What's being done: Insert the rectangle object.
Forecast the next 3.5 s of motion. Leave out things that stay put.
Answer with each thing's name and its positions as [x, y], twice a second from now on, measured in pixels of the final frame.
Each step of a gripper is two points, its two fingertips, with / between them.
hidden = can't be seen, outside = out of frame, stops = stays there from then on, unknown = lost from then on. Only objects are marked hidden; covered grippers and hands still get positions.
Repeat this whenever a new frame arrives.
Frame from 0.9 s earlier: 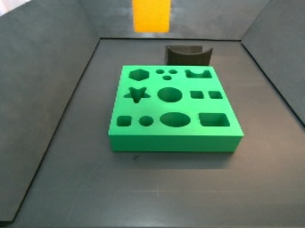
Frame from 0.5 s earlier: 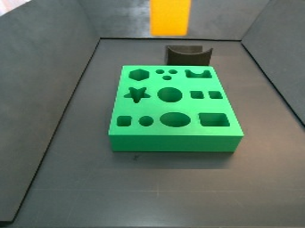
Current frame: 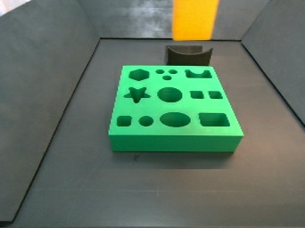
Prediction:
orange rectangular block: [196, 6] [222, 8] [227, 28] [232, 46] [237, 56] [242, 66] [242, 73] [238, 79]
gripper: outside outside outside [253, 38]/[223, 36] [263, 43]/[235, 42] [265, 57]/[239, 56] [257, 67]/[232, 66] [251, 72]/[226, 71]

